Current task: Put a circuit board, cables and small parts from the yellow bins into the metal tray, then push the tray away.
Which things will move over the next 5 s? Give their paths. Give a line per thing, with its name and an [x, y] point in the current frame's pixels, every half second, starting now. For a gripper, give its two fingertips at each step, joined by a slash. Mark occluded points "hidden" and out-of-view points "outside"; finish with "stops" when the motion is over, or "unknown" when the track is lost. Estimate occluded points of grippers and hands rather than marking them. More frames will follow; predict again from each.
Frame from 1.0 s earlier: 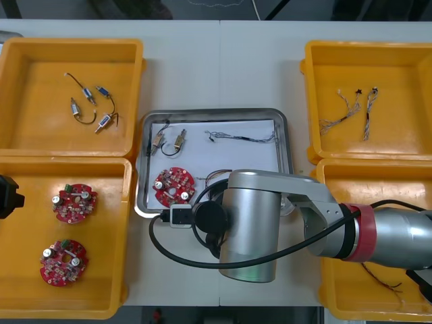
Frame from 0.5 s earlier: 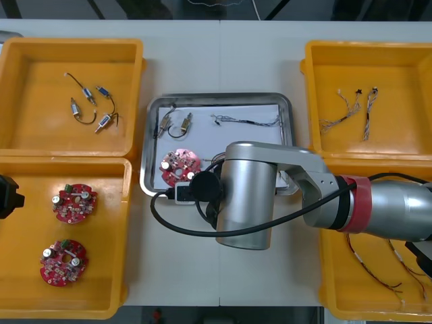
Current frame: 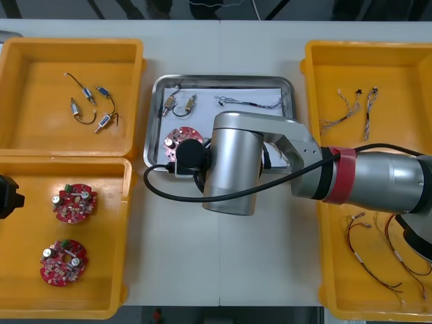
metal tray: [221, 124] [218, 109] [217, 102] [220, 94] [221, 85] [223, 80] stops
round red circuit board: [183, 145] [182, 128] [181, 122] [183, 115] [185, 105] [187, 101] stops
small metal part with wire: [170, 101] [171, 86] [169, 80] [170, 73] [173, 65] [174, 61] stops
small metal part with wire: [187, 106] [187, 91] [185, 85] [186, 78] [189, 69] [190, 65] stops
grey twisted cable: [249, 103] [248, 89] hidden [247, 74] [248, 67] [248, 62] stops
red and black cable: [246, 142] [244, 128] [242, 119] [243, 112] [245, 102] [246, 98] stops
right gripper: [219, 166]/[226, 167] [217, 151]/[224, 151] [218, 143]/[225, 144] [220, 135]/[227, 136] [223, 125]/[230, 127] [225, 121]/[231, 123] [228, 121]/[235, 123] [235, 127]/[241, 129] [251, 131]/[256, 135] [306, 136]/[309, 142] [373, 152]/[374, 159]

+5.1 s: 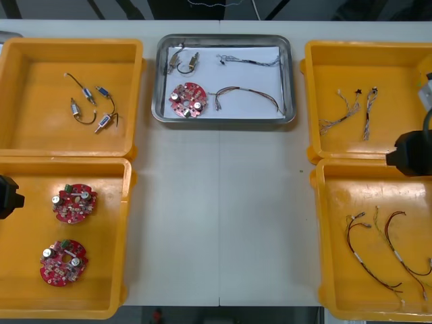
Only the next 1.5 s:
right gripper: [387, 156]/[387, 163] [417, 176]/[418, 183] [417, 185]/[418, 192] [416, 186]/[417, 192]

